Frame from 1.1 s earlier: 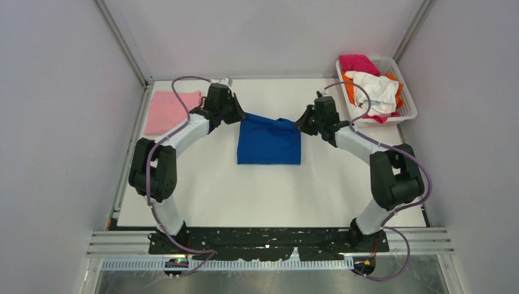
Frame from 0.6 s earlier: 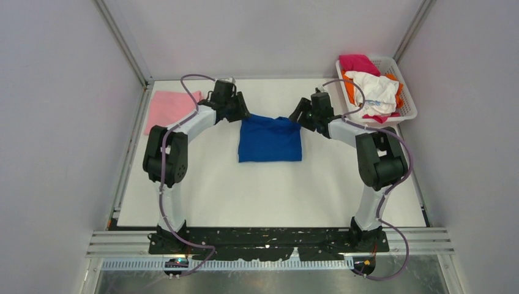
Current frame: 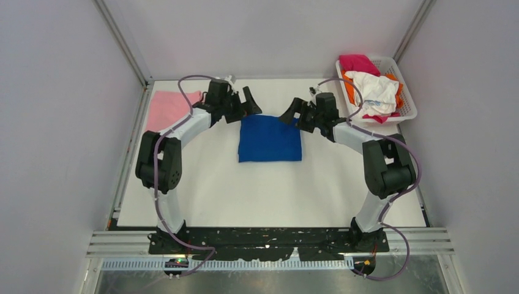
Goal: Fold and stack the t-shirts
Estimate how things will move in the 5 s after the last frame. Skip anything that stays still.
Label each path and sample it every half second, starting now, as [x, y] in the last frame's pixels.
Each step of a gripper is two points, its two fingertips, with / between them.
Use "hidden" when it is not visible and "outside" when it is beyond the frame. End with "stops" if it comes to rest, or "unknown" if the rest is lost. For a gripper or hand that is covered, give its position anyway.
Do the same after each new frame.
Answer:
blue t-shirt: [270, 139] [270, 139] [269, 166] [269, 168] [269, 168] [270, 168] [266, 165] [246, 152] [215, 127] [197, 111] [188, 104]
robot's left gripper: [243, 118]/[261, 111] [247, 126]/[264, 118] [239, 154]/[257, 147] [234, 151]/[253, 146] [231, 165]/[250, 159] [234, 171]/[251, 166] [248, 165]/[252, 165] [230, 145]/[231, 145] [194, 109]/[195, 110] [182, 95]/[183, 95] [179, 85]/[180, 86]
robot's right gripper: [279, 120]/[294, 125] [273, 117]/[287, 123] [272, 140]/[286, 145] [275, 140]/[289, 143] [278, 179]/[291, 181] [278, 178]/[291, 179] [291, 169]/[307, 165] [303, 166]/[322, 163] [307, 166]/[327, 163] stops

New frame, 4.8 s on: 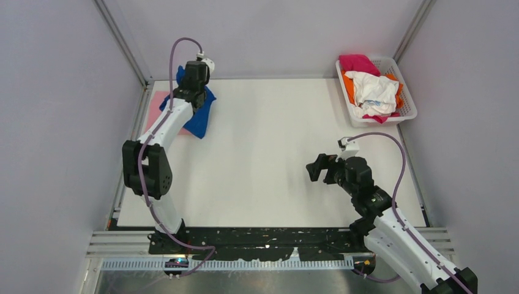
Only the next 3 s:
blue t-shirt: [190, 105] [186, 104] [185, 109] [182, 110] [175, 110] [172, 110] [169, 110]
robot's left gripper: [181, 89]/[182, 89] [175, 85]/[176, 86] [165, 93]/[166, 93] [156, 98]/[157, 98] [144, 97]/[156, 98] [147, 92]/[170, 87] [201, 158]/[222, 154]
robot's right gripper: [307, 166]/[328, 165] [307, 166]/[327, 165] [308, 165]/[329, 165] [311, 163]/[332, 164] [312, 163]/[334, 163] [317, 162]/[339, 164] [319, 163]/[341, 167]

